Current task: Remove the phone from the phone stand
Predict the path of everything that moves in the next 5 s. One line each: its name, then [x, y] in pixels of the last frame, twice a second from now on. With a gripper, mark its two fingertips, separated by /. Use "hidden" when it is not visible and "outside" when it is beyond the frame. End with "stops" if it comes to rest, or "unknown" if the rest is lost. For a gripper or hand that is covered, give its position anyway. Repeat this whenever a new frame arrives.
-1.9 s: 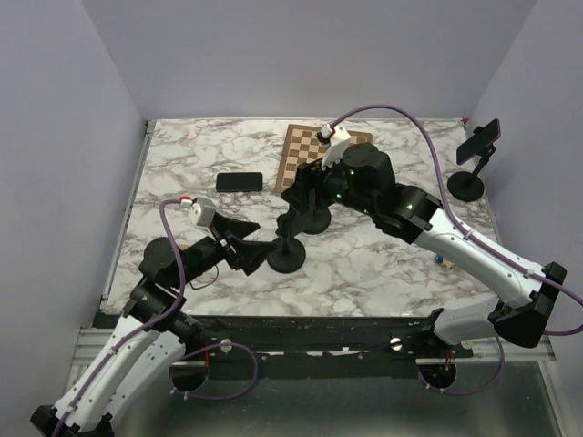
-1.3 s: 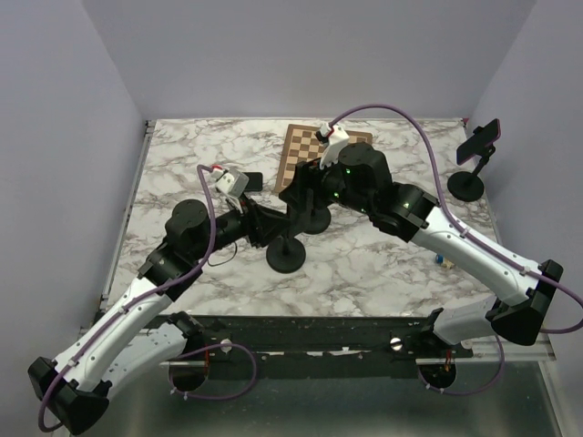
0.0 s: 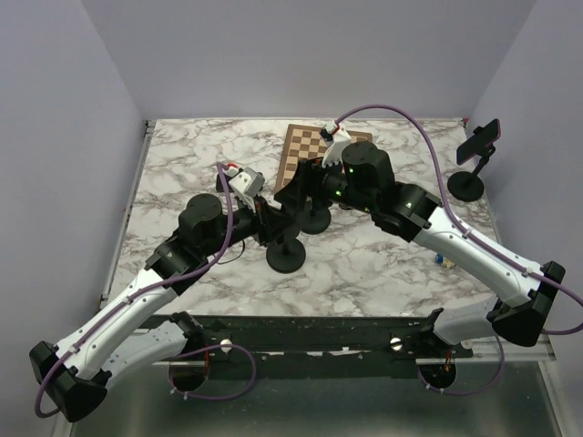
black phone: [292, 212] [267, 200] [241, 188] [209, 190] [221, 199] [234, 208] [240, 204] stops
robot's left gripper: [292, 215]/[294, 217] [288, 216]/[288, 216] [258, 194]/[258, 194] [210, 191]/[210, 191] [220, 217]/[220, 217] [235, 213]/[235, 213] [237, 200]/[237, 198] [241, 210]/[237, 195] [243, 214]/[237, 189] [234, 204]/[231, 178] [205, 147]/[221, 129]
robot's right gripper: [276, 197]/[298, 190] [295, 181]/[320, 172] [333, 171]/[360, 168] [335, 173]/[363, 170] [335, 174]/[363, 171] [336, 174]/[364, 172] [341, 174]/[369, 172] [340, 174]/[369, 172] [340, 174]/[369, 172] [340, 174]/[369, 172] [331, 173]/[362, 173]

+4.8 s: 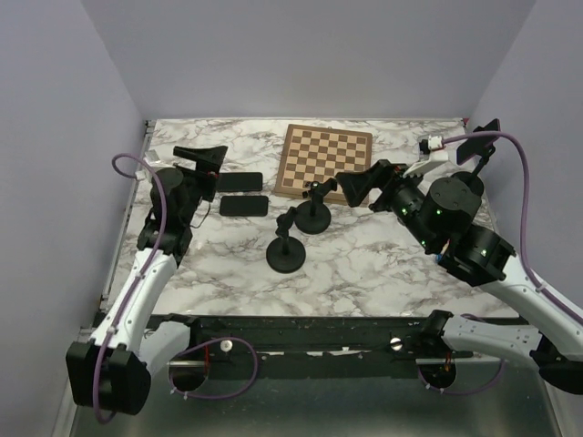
purple-edged phone: [478, 141] [478, 141] [478, 141] [478, 141] [478, 141] [478, 141] [476, 138] [467, 136] [438, 147] [402, 169] [380, 189]
black phone stand: [471, 172] [471, 172] [471, 172] [471, 172] [471, 172] [471, 172] [469, 170] [461, 168] [435, 181] [404, 201] [384, 216]
robot's left gripper: [217, 171]/[223, 147] [208, 149]/[232, 138] [201, 157]/[228, 151] [205, 160]/[232, 154] [214, 162]/[239, 157] [221, 165]/[245, 159] [224, 166]/[247, 161] [225, 166]/[248, 161] [225, 165]/[248, 160] [227, 165]/[250, 160] [235, 161]/[257, 160]
robot's right gripper: [339, 172]/[369, 171] [340, 167]/[376, 171] [379, 150]/[414, 160] [472, 136]/[498, 160] [485, 133]/[506, 158] [477, 136]/[492, 149] [482, 137]/[489, 143] [477, 135]/[479, 136] [452, 145]/[454, 146] [403, 169]/[405, 170] [378, 189]/[379, 189]

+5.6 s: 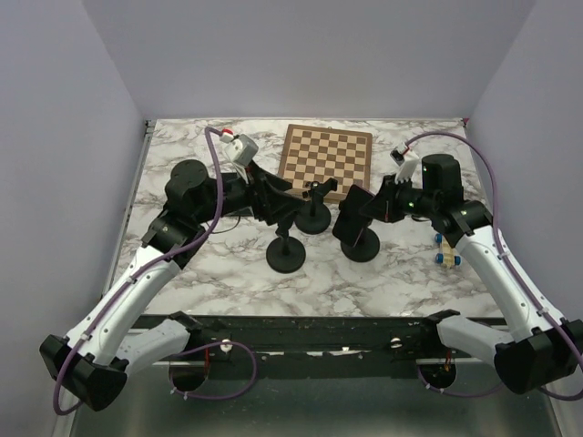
purple-edged phone: [353, 215] [361, 212] [372, 213] [378, 211] [377, 207] [352, 223] [350, 229] stops
black phone stand: [359, 234] [366, 232] [376, 232] [381, 231] [382, 231] [352, 247] stops
robot's left gripper: [292, 184]/[305, 200] [312, 205]/[322, 224] [314, 209]/[325, 227] [316, 211]/[327, 229] [317, 212]/[327, 229] [316, 213]/[327, 232] [315, 213]/[326, 232] [323, 207]/[336, 230] [340, 193]/[352, 217] [355, 201]/[360, 221] [363, 207]/[364, 219]
robot's right gripper: [362, 211]/[363, 210] [361, 213]/[378, 210] [365, 210]/[390, 211] [374, 200]/[395, 203] [387, 203]/[392, 203] [363, 215]/[364, 215] [359, 221]/[362, 220] [364, 214]/[388, 212] [387, 205]/[413, 204] stops

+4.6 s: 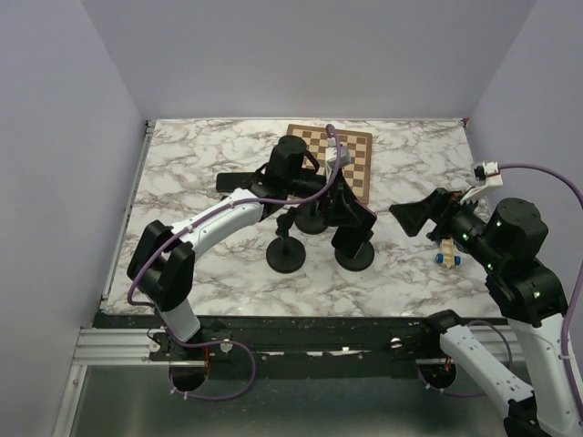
black phone stand: [354, 243] [353, 245] [348, 242] [345, 235] stops
robot's left gripper: [360, 204]/[361, 222] [363, 210]/[363, 219] [354, 215]/[354, 216] [357, 207]/[358, 208] [334, 190]/[352, 208] [296, 206]/[315, 225] [285, 228]/[303, 244] [295, 240]/[310, 253] [311, 255]/[325, 269] [310, 251]/[325, 266] [320, 244]/[332, 255]
robot's right gripper: [392, 205]/[417, 203] [389, 205]/[415, 203] [384, 206]/[411, 206] [376, 210]/[405, 211] [370, 212]/[397, 211] [341, 217]/[371, 212] [337, 219]/[371, 215] [339, 212]/[373, 208] [335, 207]/[368, 201] [337, 212]/[367, 206] [339, 211]/[367, 205]

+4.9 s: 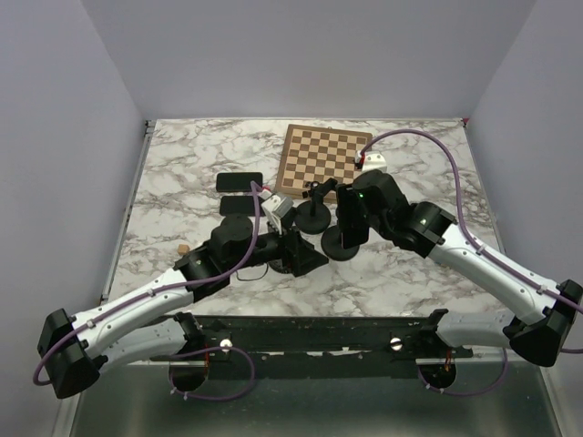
purple-edged phone: [355, 223] [355, 223] [355, 223] [356, 224] [356, 224] [355, 225] [354, 227] [353, 228] [357, 235] [352, 243] [345, 246]
black phone stand: [344, 234] [344, 234] [344, 235] [344, 236] [344, 236] [344, 237] [343, 239] [343, 241] [348, 249] [345, 254] [341, 256]
robot's left gripper: [315, 247]/[328, 259] [324, 226]/[343, 243] [336, 222]/[348, 233] [340, 224]/[349, 231] [343, 224]/[348, 228] [342, 226]/[347, 230] [339, 228]/[344, 232] [341, 231]/[345, 235] [346, 235]/[348, 240] [344, 240]/[347, 245] [336, 235]/[343, 252]
robot's right gripper: [338, 211]/[366, 205] [338, 212]/[366, 206] [338, 213]/[366, 207] [339, 213]/[367, 208] [340, 213]/[367, 208] [342, 213]/[369, 207] [339, 216]/[364, 205] [337, 223]/[359, 208] [341, 228]/[363, 212] [338, 230]/[359, 214] [332, 237]/[348, 221]

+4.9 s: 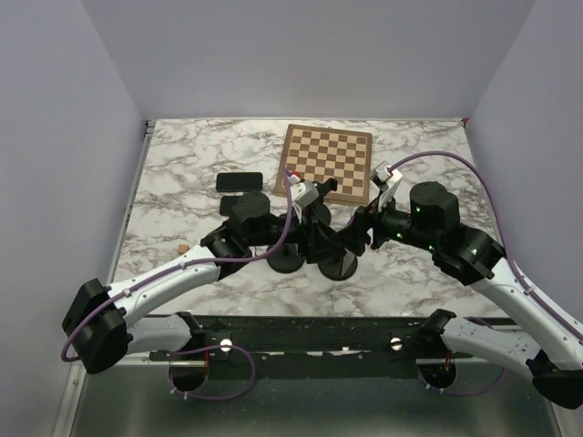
purple-edged phone: [347, 249] [337, 231] [330, 220] [323, 215] [287, 187] [251, 159] [214, 190] [217, 229] [232, 234] [234, 222] [236, 218]
robot's left gripper: [340, 235]/[346, 249] [321, 226]/[331, 240] [326, 214]/[336, 222] [337, 218]/[337, 218] [335, 213]/[335, 213] [280, 174]/[280, 174] [192, 190]/[192, 190] [214, 231]/[214, 231] [226, 230]/[226, 230] [229, 222]/[229, 222] [231, 214]/[231, 214]
robot's right gripper: [333, 235]/[350, 219] [326, 211]/[346, 204] [323, 199]/[345, 198] [325, 197]/[347, 196] [331, 192]/[357, 190] [386, 176]/[412, 180] [381, 180]/[408, 185] [384, 183]/[411, 188] [382, 186]/[409, 191] stops

